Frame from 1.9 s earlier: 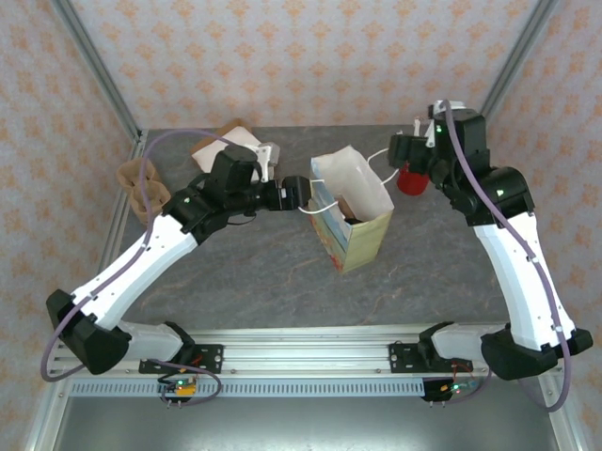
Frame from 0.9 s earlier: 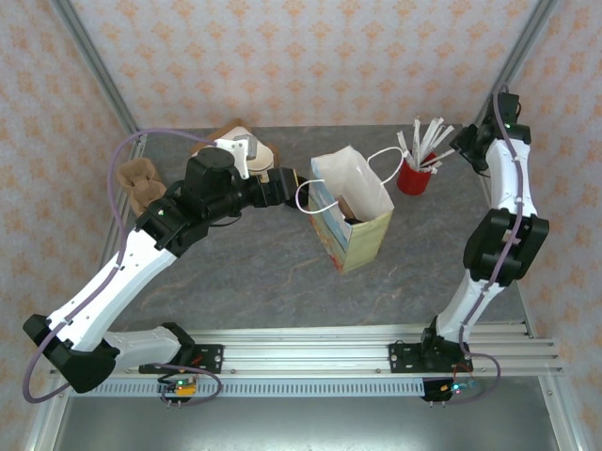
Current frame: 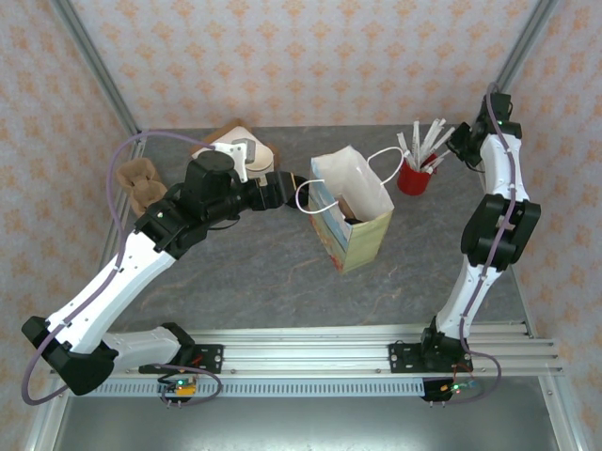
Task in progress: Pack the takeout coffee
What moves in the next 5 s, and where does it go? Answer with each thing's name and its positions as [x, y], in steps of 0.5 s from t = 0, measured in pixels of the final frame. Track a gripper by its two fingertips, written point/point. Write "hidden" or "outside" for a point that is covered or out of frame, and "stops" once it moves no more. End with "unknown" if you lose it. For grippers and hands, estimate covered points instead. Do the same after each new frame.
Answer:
white paper-wrapped straw: [430, 164] [434, 137] [426, 123] [368, 163] [359, 175] [350, 187] [345, 196] stops
robot's left gripper: [261, 181]/[291, 179] [261, 184]/[290, 182] [257, 185]/[288, 183] [248, 188]/[280, 185] [244, 189]/[276, 186] [224, 185]/[255, 178] [189, 177]/[212, 163] [206, 163]/[221, 153] [211, 168]/[227, 161] [216, 169]/[224, 166] [219, 161]/[221, 161]
robot's right gripper: [452, 148]/[454, 150] [481, 120]/[484, 122] [467, 99]/[470, 101] [396, 142]/[399, 142] [357, 174]/[365, 173] [351, 162]/[370, 160] [314, 167]/[337, 158] [317, 172]/[341, 162] [320, 172]/[346, 162] stops

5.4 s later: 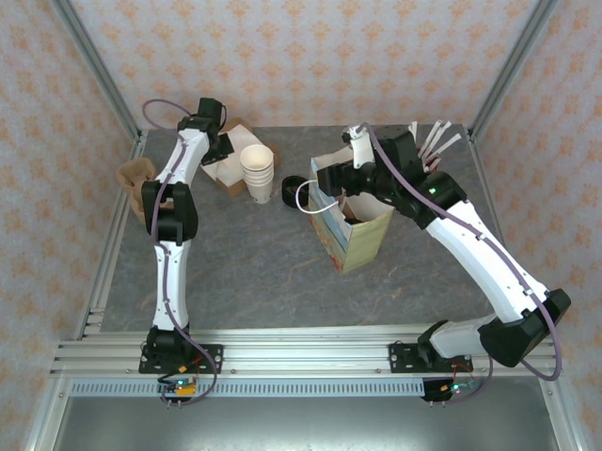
white paper napkin: [227, 151] [204, 111] [216, 92] [265, 106] [271, 115] [284, 128] [334, 161] [356, 151] [346, 160] [341, 175] [351, 180]
robot's left gripper: [219, 157]/[219, 157] [190, 104]/[190, 104] [219, 90]/[219, 90] [251, 105]/[251, 105] [254, 102]/[254, 101] [281, 122]/[282, 122] [338, 159]/[339, 159] [357, 140]/[357, 140] [352, 157]/[352, 157] [337, 164]/[337, 164] [349, 182]/[355, 180]
robot's right gripper: [321, 174]/[346, 165] [327, 169]/[354, 162] [321, 134]/[350, 138] [309, 97]/[322, 116] [282, 90]/[286, 112] [341, 92]/[358, 112] [379, 117]/[412, 131] [397, 128]/[433, 140] [405, 129]/[442, 142] stops

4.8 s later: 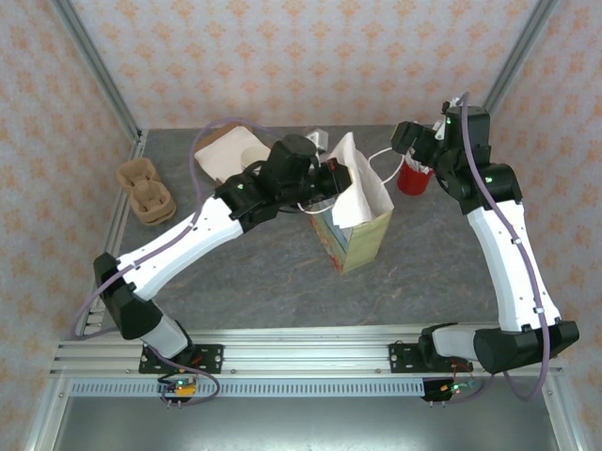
white paper napkin: [350, 181] [354, 179] [355, 179] [349, 182] [352, 183] [358, 183] [359, 183] [358, 183] [357, 186] [356, 190] [351, 194]
robot's left gripper: [349, 176]/[350, 176] [345, 175]/[355, 173] [315, 166]/[329, 163] [279, 163]/[295, 159] [272, 163]/[287, 158] [263, 162]/[279, 158] [260, 165]/[276, 160] [250, 167]/[268, 163] [246, 168]/[265, 164] [246, 170]/[265, 165] [248, 173]/[266, 169]
robot's right gripper: [403, 133]/[440, 146] [400, 137]/[435, 149] [361, 165]/[391, 168] [346, 186]/[364, 186] [347, 195]/[361, 192] [359, 183]/[373, 179] [351, 198]/[366, 193] [355, 178]/[378, 173] [361, 156]/[379, 154] [363, 173]/[367, 173] [354, 194]/[361, 193]

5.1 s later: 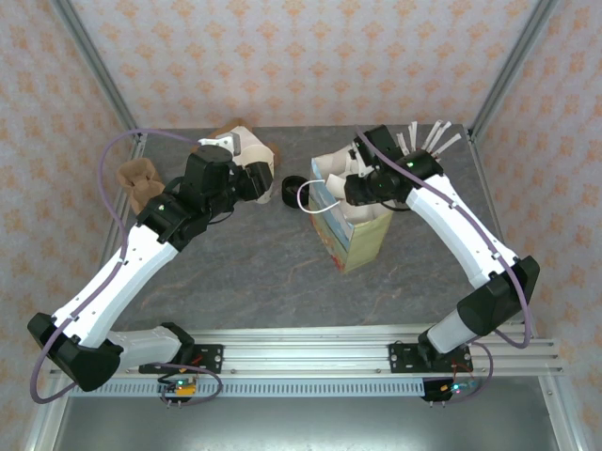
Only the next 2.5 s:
robot's left gripper: [248, 173]/[266, 169] [245, 172]/[264, 168] [184, 196]/[219, 185] [160, 208]/[195, 198] [180, 213]/[213, 209] [183, 209]/[216, 206]
robot's right gripper: [352, 195]/[361, 193] [355, 181]/[374, 178] [439, 166]/[478, 179] [441, 210]/[473, 227] [422, 208]/[453, 222] [418, 208]/[449, 220]

